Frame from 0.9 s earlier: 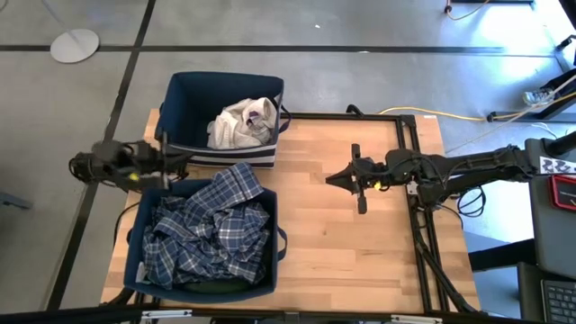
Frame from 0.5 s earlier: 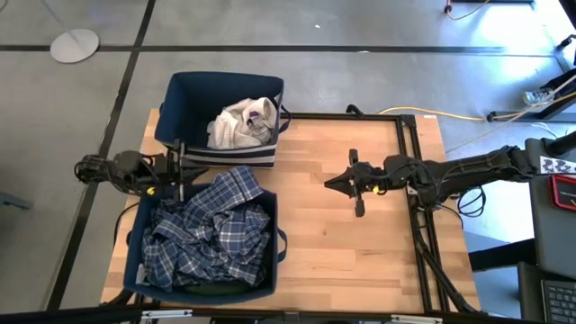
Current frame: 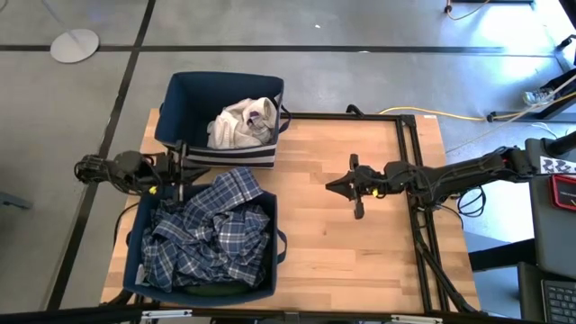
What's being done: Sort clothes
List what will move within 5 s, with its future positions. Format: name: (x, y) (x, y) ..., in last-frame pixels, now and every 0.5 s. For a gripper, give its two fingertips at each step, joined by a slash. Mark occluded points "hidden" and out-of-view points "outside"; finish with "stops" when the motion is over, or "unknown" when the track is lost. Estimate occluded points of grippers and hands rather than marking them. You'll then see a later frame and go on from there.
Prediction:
right gripper: (326, 184)/(326, 188) (344, 184)/(344, 186) (349, 184)/(349, 186) (354, 184)/(354, 186) (358, 185)/(358, 187) stops

